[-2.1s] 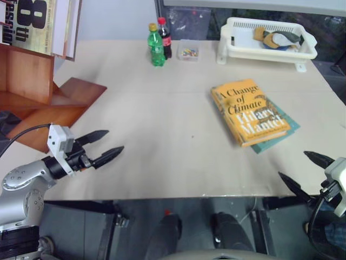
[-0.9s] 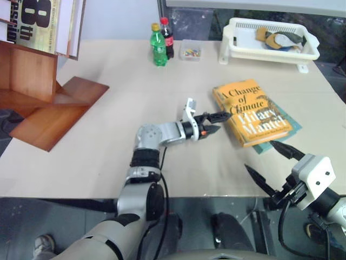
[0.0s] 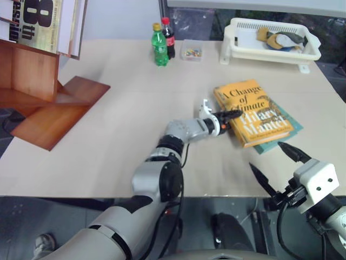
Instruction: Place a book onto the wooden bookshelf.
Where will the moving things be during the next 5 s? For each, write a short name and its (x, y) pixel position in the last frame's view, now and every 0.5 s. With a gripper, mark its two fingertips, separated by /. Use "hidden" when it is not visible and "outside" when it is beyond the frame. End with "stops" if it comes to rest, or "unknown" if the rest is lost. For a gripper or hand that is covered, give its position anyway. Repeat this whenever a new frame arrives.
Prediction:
orange hardcover book: (251, 112) (252, 112) (243, 106) (185, 85) (128, 84) (77, 84) (57, 83) (61, 84) (109, 82) (198, 93) (239, 108)
left gripper: (236, 124)/(243, 112) (238, 120)/(242, 113) (226, 115)/(230, 109) (163, 97)/(167, 96) (87, 81)/(92, 91) (35, 77)/(37, 86) (16, 76)/(17, 85) (21, 78)/(21, 86) (76, 85)/(78, 91) (180, 106)/(185, 102) (225, 116)/(229, 109)
right gripper: (249, 162)/(278, 142) (249, 162)/(278, 142) (246, 160)/(274, 139) (235, 156)/(259, 134) (222, 151)/(241, 128) (218, 152)/(235, 128) (217, 152)/(234, 128) (218, 153)/(234, 129) (224, 153)/(243, 129) (242, 151)/(265, 130) (258, 157)/(286, 139)

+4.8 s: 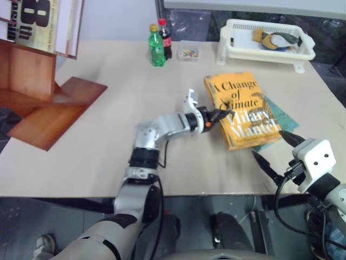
orange hardcover book: (242, 109) (235, 105) (242, 105) (246, 103) (245, 103) (246, 103) (249, 105) (254, 107) (254, 107) (253, 108) (250, 110)
left gripper: (225, 118)/(230, 112) (225, 113)/(229, 106) (230, 115)/(237, 102) (222, 113)/(229, 100) (216, 108)/(222, 95) (218, 107)/(224, 94) (225, 111)/(229, 103) (230, 115)/(235, 107) (222, 112)/(228, 99) (222, 109)/(227, 101) (219, 109)/(222, 102)
right gripper: (252, 151)/(279, 132) (266, 167)/(296, 151) (259, 162)/(290, 145) (256, 159)/(286, 142) (256, 158)/(286, 141) (257, 156)/(288, 139) (258, 156)/(290, 139) (256, 154)/(287, 136) stops

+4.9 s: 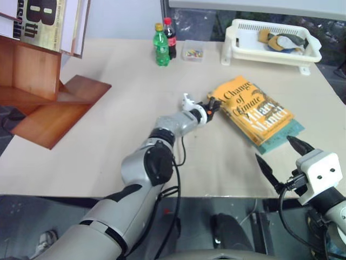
orange hardcover book: (250, 109) (247, 113) (248, 114) (248, 113) (230, 105) (177, 90) (124, 76) (69, 69) (43, 75) (35, 81) (26, 87)
left gripper: (220, 108)/(223, 102) (215, 110)/(218, 104) (221, 113)/(226, 101) (221, 111)/(225, 103) (205, 97)/(209, 91) (156, 81)/(161, 82) (107, 65)/(113, 74) outside outside outside outside
right gripper: (255, 154)/(287, 136) (251, 152)/(282, 134) (250, 152)/(281, 134) (251, 154)/(281, 136) (249, 155)/(278, 136) (234, 149)/(257, 128) (220, 144)/(237, 120) (214, 141)/(229, 116) (215, 141)/(230, 117) (214, 138)/(229, 114) (207, 133)/(221, 106)

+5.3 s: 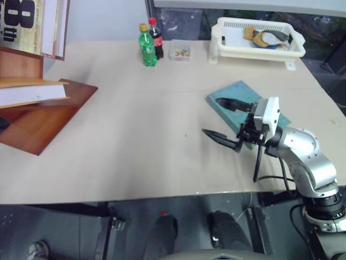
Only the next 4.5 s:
orange hardcover book: (21, 93) (24, 80) (18, 92) (17, 98) (16, 99) (17, 99) (18, 98) (17, 97) (16, 97) (15, 96)
left gripper: outside outside outside outside outside outside (83, 106)/(86, 106) (70, 90)/(74, 90) (55, 82)/(59, 82) (62, 78)/(66, 78)
right gripper: (202, 129)/(216, 100) (184, 126)/(198, 94) (185, 128)/(199, 97) (184, 129)/(197, 99) (183, 129)/(195, 99) (188, 130)/(200, 100) (195, 130)/(209, 101) (190, 133)/(204, 100) (181, 136)/(194, 99) (181, 136)/(194, 98)

